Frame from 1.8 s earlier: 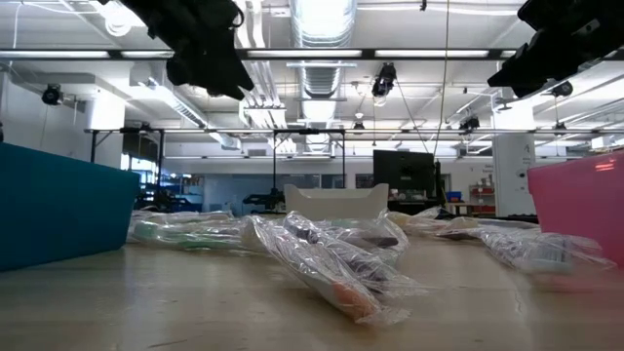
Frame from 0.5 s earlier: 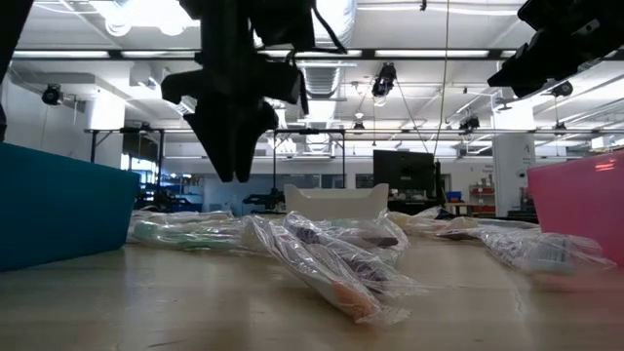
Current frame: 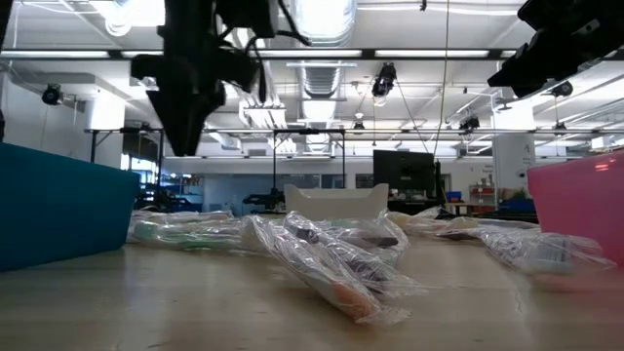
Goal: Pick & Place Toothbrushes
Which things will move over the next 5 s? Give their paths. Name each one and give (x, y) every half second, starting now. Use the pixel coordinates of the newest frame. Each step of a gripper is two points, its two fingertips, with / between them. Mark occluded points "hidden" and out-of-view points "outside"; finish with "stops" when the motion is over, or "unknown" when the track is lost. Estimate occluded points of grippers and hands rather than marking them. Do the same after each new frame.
robot's left gripper: (185, 153)/(175, 155) (98, 187)/(88, 191) (70, 211)/(60, 217) (70, 223)/(62, 228) (67, 230)/(65, 232) (92, 205)/(91, 205) (106, 143)/(106, 143) outside outside outside outside

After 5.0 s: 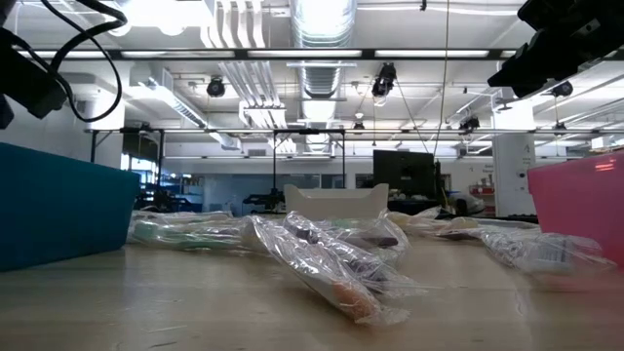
robot's left gripper: outside outside (46, 112)/(33, 102) (152, 97)/(146, 86) (242, 75)/(236, 66) (253, 77)/(248, 70) (285, 104)/(281, 101) (283, 129)/(280, 126) (282, 130)/(279, 127) (310, 123)/(308, 116) (287, 134)/(287, 129)
robot's right gripper: (489, 84)/(489, 85) (489, 84)/(489, 85) (489, 84)/(489, 85) (489, 84)/(489, 85) (489, 84)/(489, 85) (489, 84)/(489, 85) (489, 84)/(489, 85) (489, 84)/(489, 85) (494, 53)/(494, 53) (494, 54)/(494, 54) (479, 54)/(479, 54)

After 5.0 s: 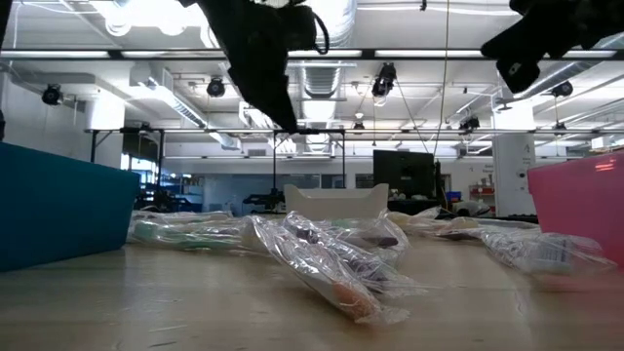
wrapped purple toothbrush: (333, 234) (333, 234) (333, 234) (333, 234) (333, 234) (333, 234) (337, 206) (335, 138) (319, 130) (316, 137) (332, 165)
robot's left gripper: (287, 134)/(287, 129) (274, 146)/(274, 143) (307, 150)/(297, 153) (330, 191)/(312, 200) (330, 219)/(310, 230) (323, 240)/(308, 247) (317, 231)/(313, 233) (321, 132)/(320, 133) (309, 134)/(309, 134) (307, 136)/(307, 137) (335, 157)/(334, 158)
robot's right gripper: (479, 54)/(479, 54) (468, 69)/(468, 69) (459, 80)/(458, 80) stops

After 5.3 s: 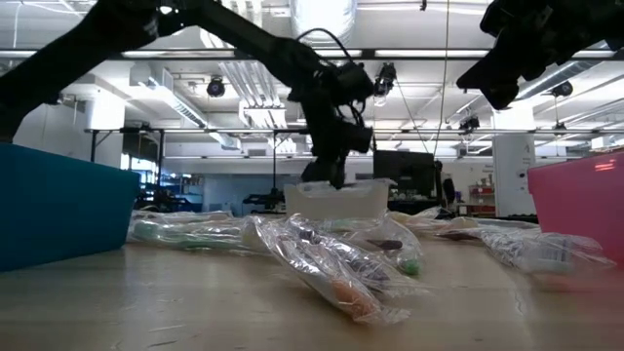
wrapped purple toothbrush: (344, 186) (325, 189) (317, 192) (322, 194) hidden hidden hidden hidden hidden hidden hidden
white plastic bin: (336, 206) (324, 206) stops
robot's left gripper: (334, 184)/(333, 185) (309, 200)/(309, 201) (315, 186)/(315, 186) (324, 196)/(323, 197) (313, 208)/(309, 212) (316, 192)/(306, 204) (316, 120)/(317, 124) (301, 84)/(304, 78) (276, 66)/(277, 55) (269, 75)/(270, 63) (269, 75)/(270, 63)
robot's right gripper: (458, 86)/(458, 86) (457, 88)/(457, 88) (457, 89)/(457, 89) (457, 89)/(457, 89) (457, 89)/(457, 89) (457, 89)/(457, 89) (457, 89)/(457, 89) (457, 89)/(457, 89) (457, 89)/(457, 89) (453, 102)/(453, 102) (434, 95)/(434, 96)

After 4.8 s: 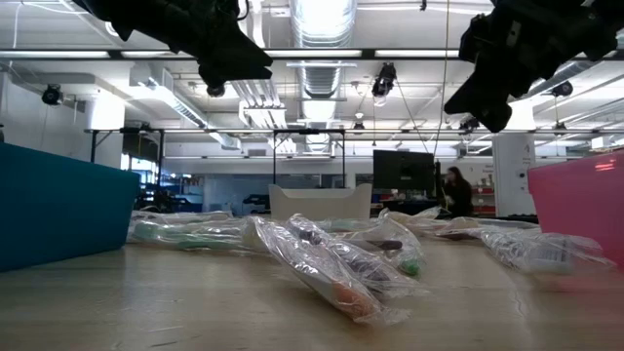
wrapped green toothbrush: (382, 226) (382, 226) (382, 226) (382, 226) (382, 226) (382, 226) (378, 224) (364, 190) (358, 149) (366, 156) (359, 223)
robot's right gripper: (445, 110)/(445, 110) (408, 99)/(408, 100) (361, 150)/(360, 151) (360, 198)/(358, 200) (365, 227)/(363, 226) (367, 236)/(366, 235) (364, 232)/(364, 232) (339, 174)/(339, 174) (346, 111)/(346, 111) (358, 129)/(358, 129) (348, 218)/(348, 218)

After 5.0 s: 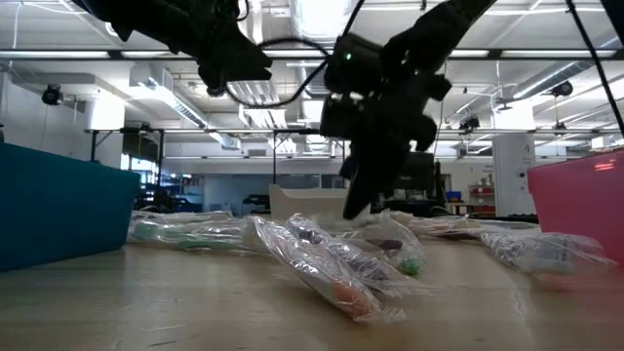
wrapped green toothbrush: (359, 223) (361, 227) (361, 227) (361, 227) (364, 226) (368, 211) (390, 157) (465, 83) (558, 40) (620, 110) hidden
robot's right gripper: (348, 218)/(348, 218) (342, 223)/(339, 224) (339, 210)/(325, 213) (333, 234)/(322, 234) (328, 233)/(327, 233) (328, 208)/(328, 208) (348, 162)/(348, 162) (411, 84)/(411, 84) (519, 44)/(519, 45) (590, 102)/(590, 103) outside

